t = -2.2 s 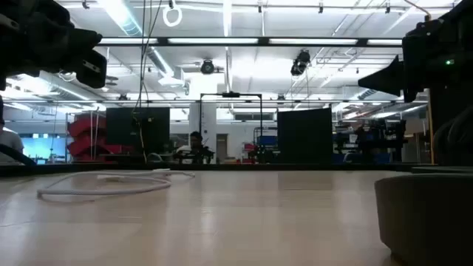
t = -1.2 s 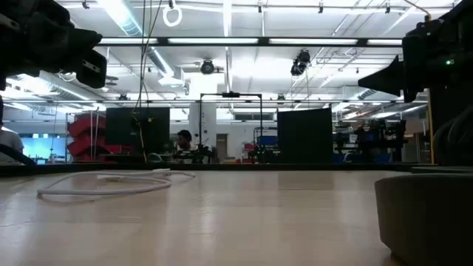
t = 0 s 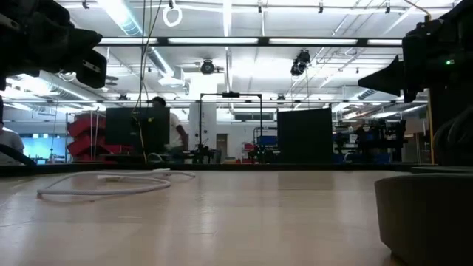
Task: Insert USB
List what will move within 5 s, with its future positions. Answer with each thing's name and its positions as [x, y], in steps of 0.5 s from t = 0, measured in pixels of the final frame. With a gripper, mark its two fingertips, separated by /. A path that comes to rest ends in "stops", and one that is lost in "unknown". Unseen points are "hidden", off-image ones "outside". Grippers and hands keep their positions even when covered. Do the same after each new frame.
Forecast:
robot's left gripper: [96, 36]/[96, 36] [96, 36]/[96, 36] [96, 36]/[96, 36] [94, 13]/[94, 13] outside outside [16, 23]/[16, 23] outside outside outside outside

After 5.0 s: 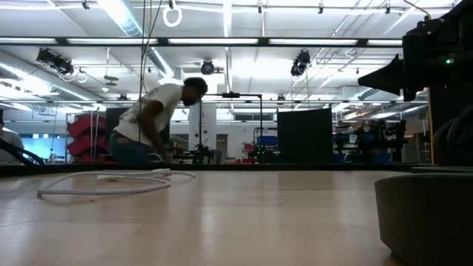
white USB charger block: hidden hidden hidden hidden [108, 84] [235, 120] [276, 159] [282, 167] stops
robot's left gripper: outside outside outside outside [115, 95]/[102, 94] [239, 126]/[238, 124] [275, 167]/[274, 167] [284, 164]/[286, 166] [246, 94]/[244, 91] [228, 75]/[223, 69] [155, 152]/[152, 153]
robot's right gripper: [359, 81]/[359, 81] [359, 81]/[359, 82] [359, 81]/[359, 81] [359, 81]/[359, 81] [359, 81]/[359, 81] [359, 81]/[359, 81] [359, 79]/[359, 79] [359, 80]/[359, 80] [358, 79]/[358, 79] [362, 57]/[362, 57] [338, 66]/[338, 66]

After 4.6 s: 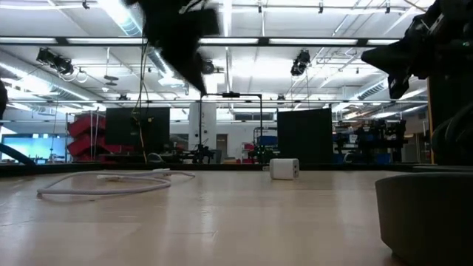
white USB cable: [117, 182] [117, 182] [117, 182] [124, 174] [126, 169] [123, 166] [125, 166] [126, 166] [125, 157] [129, 150] [132, 149]
robot's left gripper: [209, 96]/[205, 92] [150, 158]/[147, 160] [151, 179]/[147, 184] [160, 168]/[160, 168] [197, 97]/[197, 97] [183, 103]/[183, 103] [192, 105]/[192, 105] [190, 96]/[190, 96] [187, 4]/[187, 2] [200, 35]/[200, 32] [229, 38]/[237, 25]
robot's right gripper: [362, 56]/[362, 57] [326, 64]/[326, 64] [285, 71]/[285, 71] [281, 80]/[281, 80] [235, 89]/[236, 89] [208, 87]/[208, 88] [207, 102]/[207, 102] [209, 104]/[209, 104] [198, 68]/[198, 68] [232, 34]/[232, 34] [227, 44]/[227, 44]

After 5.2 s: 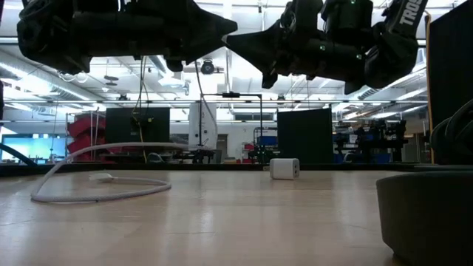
white USB cable: [132, 150] [132, 151] [132, 150] [133, 150] [134, 146] [133, 146] [122, 146] [120, 157] stops
robot's left gripper: [229, 39]/[236, 27] [217, 39]/[220, 34] [223, 37]/[226, 27] [224, 43]/[228, 35] [245, 32]/[245, 32] [225, 27]/[225, 27] [211, 21]/[211, 21] [220, 52]/[220, 52] stops
robot's right gripper: [227, 42]/[227, 42] [227, 40]/[227, 40] [227, 38]/[227, 38] [227, 39]/[227, 39] [227, 46]/[227, 46] [231, 51]/[230, 57] [277, 118]/[277, 121] [281, 127]/[282, 130] [275, 156]/[277, 157] [275, 139]/[275, 139] [303, 157]/[303, 154]

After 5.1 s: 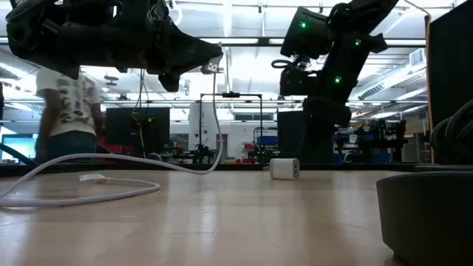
white USB charger block: [284, 169] [284, 169] [284, 169] [279, 169] [273, 169] [273, 169] [273, 169] [276, 169] [280, 169] stops
robot's right gripper: [301, 157]/[301, 154] [296, 154]/[296, 150] [299, 181]/[300, 176] [298, 182]/[299, 179] [293, 179]/[290, 178] [277, 139]/[271, 136] [280, 149]/[269, 146] [282, 176]/[265, 167] [281, 179]/[270, 172] [281, 176]/[271, 167] [282, 166]/[274, 163]

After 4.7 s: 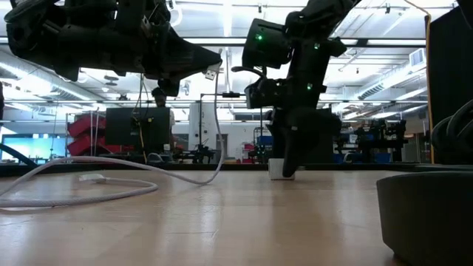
robot's right gripper: [285, 175]/[275, 167] [283, 165]/[276, 162] [279, 163]/[274, 162] [282, 172]/[277, 171] [278, 154]/[274, 155] [277, 155]/[274, 156] [284, 164]/[279, 163] [280, 159]/[276, 158] [280, 158]/[276, 158] [278, 157]/[274, 156] [284, 162]/[281, 161]

